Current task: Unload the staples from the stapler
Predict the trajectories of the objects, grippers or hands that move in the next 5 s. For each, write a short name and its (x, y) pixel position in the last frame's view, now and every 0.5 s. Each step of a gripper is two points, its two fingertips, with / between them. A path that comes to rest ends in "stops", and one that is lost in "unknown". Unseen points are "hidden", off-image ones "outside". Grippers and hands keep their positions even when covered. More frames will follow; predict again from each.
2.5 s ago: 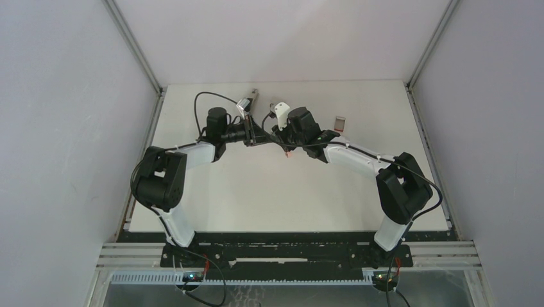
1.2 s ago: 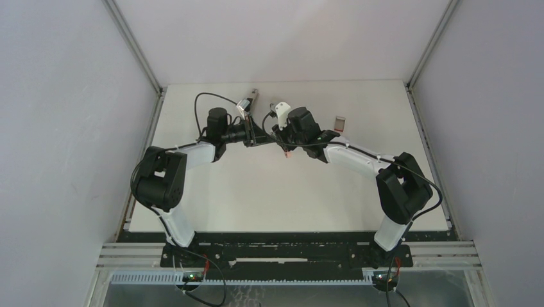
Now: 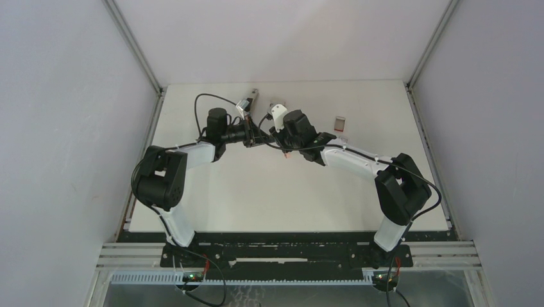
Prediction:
small red stapler: (280, 147) (281, 145) (286, 142) (293, 144) (298, 151) (297, 151) (295, 152) (288, 155) (280, 160) (280, 166) (279, 171)
small strip of staples: hidden hidden (275, 139) (277, 142) (274, 151) (265, 171) (265, 171) (265, 171) (265, 171) hidden hidden
robot's left gripper: (274, 140)/(274, 140) (274, 138)/(274, 138) (275, 138)/(275, 138) (276, 141)/(276, 141) (275, 149)/(275, 149) (273, 155)/(274, 154) (258, 145)/(264, 141) (242, 137)/(253, 136) (236, 124)/(246, 143) (259, 149)/(259, 174) (268, 156)/(266, 176)
robot's right gripper: (277, 142)/(281, 138) (279, 140)/(283, 136) (286, 135)/(290, 132) (292, 143)/(296, 140) (298, 148)/(302, 145) (297, 148)/(301, 145) (295, 151)/(299, 148) (285, 155)/(288, 152) (275, 162)/(278, 160) (273, 167)/(275, 166) (271, 171)/(272, 170)

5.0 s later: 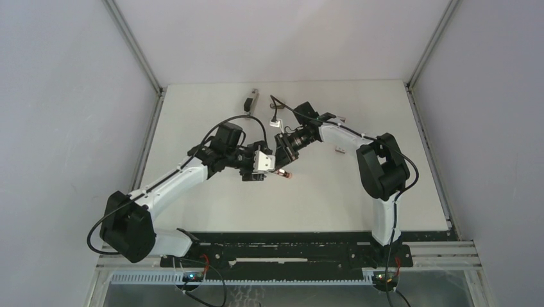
small red stapler: (279, 171) (279, 172) (277, 173) (264, 169) (241, 156) (230, 153) (219, 150) (211, 148) (206, 148) stops
robot's left gripper: (268, 156)/(266, 176) (267, 164)/(266, 174) (266, 167)/(265, 175) (256, 164)/(256, 171) (226, 154)/(227, 161) (207, 144)/(208, 150) (202, 146)/(203, 152) (199, 144)/(200, 153) (197, 138)/(198, 151) (194, 134)/(197, 149) (187, 129)/(202, 148)
robot's right gripper: (271, 171)/(272, 170) (270, 172)/(271, 171) (270, 171)/(271, 170) (276, 163)/(280, 162) (284, 157)/(289, 155) (283, 158)/(292, 154) (283, 158)/(292, 154) (283, 158)/(292, 154) (283, 158)/(292, 154) (285, 156)/(296, 150) (292, 124)/(307, 111)

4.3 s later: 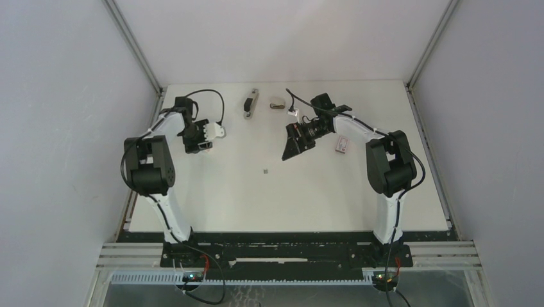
small beige stapler: (277, 103) (277, 103) (277, 103) (277, 103) (277, 103) (277, 103) (274, 105) (270, 107) stops
robot's left gripper: (195, 138)/(197, 152) (189, 129)/(199, 149) (187, 134)/(205, 149) (190, 147)/(209, 162) (191, 150)/(210, 164) (191, 150)/(210, 165) (191, 150)/(210, 165) (193, 152)/(212, 167) stops
robot's right gripper: (283, 158)/(293, 154) (291, 143)/(305, 134) (290, 106)/(303, 90) (283, 109)/(295, 92) (272, 91)/(287, 83) (278, 88)/(288, 92) (272, 93)/(281, 100) (262, 106)/(271, 111) (259, 109)/(275, 112) (262, 112)/(279, 111) (267, 112)/(277, 111)

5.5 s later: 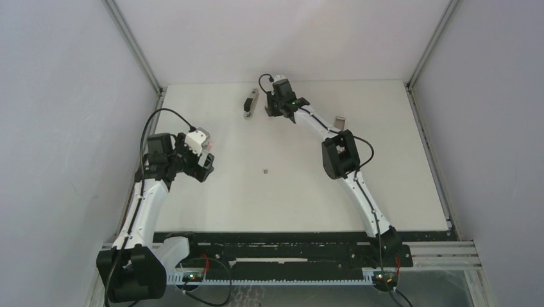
small beige stapler: (269, 109) (264, 104) (267, 119) (269, 134) (270, 148) (268, 154) stops
robot's left gripper: (194, 154)/(213, 168) (196, 154)/(214, 168) (204, 138)/(220, 154) (241, 134)/(247, 153) (259, 145)/(261, 165) (262, 152)/(262, 169) (266, 153)/(265, 168) (267, 158)/(267, 164) stops
robot's right gripper: (268, 112)/(273, 111) (265, 106)/(270, 104) (274, 129)/(278, 126) (278, 142)/(280, 138) (274, 151)/(275, 147) (273, 157)/(273, 152) (273, 159)/(272, 154) (272, 160)/(272, 154) (269, 158)/(273, 140) (265, 157)/(274, 139) (266, 153)/(277, 136)

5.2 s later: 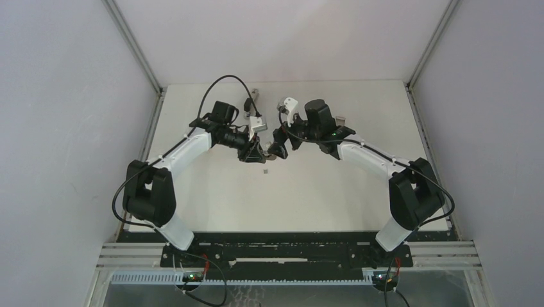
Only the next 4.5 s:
small beige stapler: (268, 153) (271, 148) (274, 143) (272, 149) (272, 155) (272, 159) (276, 163) stops
robot's right gripper: (269, 149)/(282, 133) (275, 142)/(290, 128) (285, 133)/(302, 126) (287, 130)/(294, 125) (276, 148)/(278, 143) (274, 162)/(273, 158) (273, 163)/(272, 161) stops

